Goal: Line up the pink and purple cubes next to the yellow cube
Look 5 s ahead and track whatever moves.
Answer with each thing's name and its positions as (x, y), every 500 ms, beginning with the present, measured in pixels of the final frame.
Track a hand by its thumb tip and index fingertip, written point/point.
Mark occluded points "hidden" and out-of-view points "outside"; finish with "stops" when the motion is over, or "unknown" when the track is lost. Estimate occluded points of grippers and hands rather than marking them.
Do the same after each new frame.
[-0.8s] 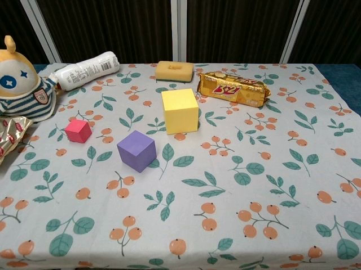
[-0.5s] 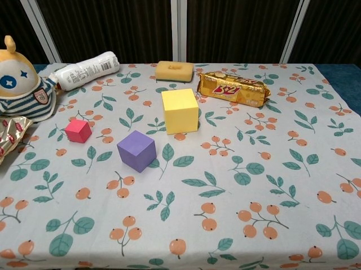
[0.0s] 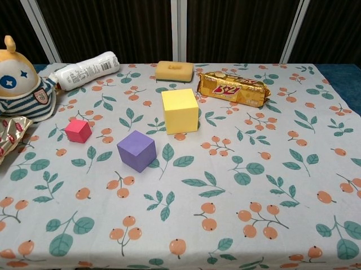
purple cube: (137, 151) (137, 151) (137, 151) (137, 151) (133, 141) (129, 121) (135, 111) (143, 113) (146, 115) stops
left robot hand: outside (69, 145)/(109, 100) (94, 150)/(130, 112) (119, 156)/(147, 127) (122, 148)/(140, 124) (121, 128)/(128, 105) (130, 117)/(133, 96) (139, 118)/(140, 98) (142, 120)/(144, 95) (131, 120)/(138, 88) (89, 132)/(104, 103)

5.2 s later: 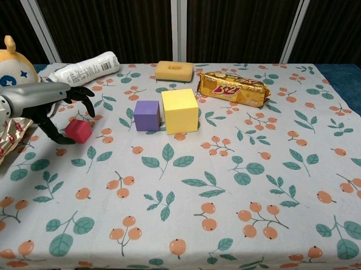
purple cube: (147, 116) (147, 116) (147, 116) (147, 116) (147, 116) (147, 116) (147, 116) (147, 116) (147, 116) (149, 116) (154, 115)
pink cube: (78, 131) (78, 131) (88, 117) (109, 113) (118, 115) (122, 116) (122, 117) (122, 118) (123, 118) (129, 118) (135, 118)
left robot hand: (74, 142)/(93, 116) (72, 142)/(85, 120) (86, 125)/(92, 107) (108, 120)/(112, 102) (118, 122)/(121, 105) (121, 122)/(124, 106) (115, 119)/(125, 97) (108, 118)/(120, 92) (111, 117)/(123, 90) (120, 119)/(131, 91) (128, 123)/(137, 91)

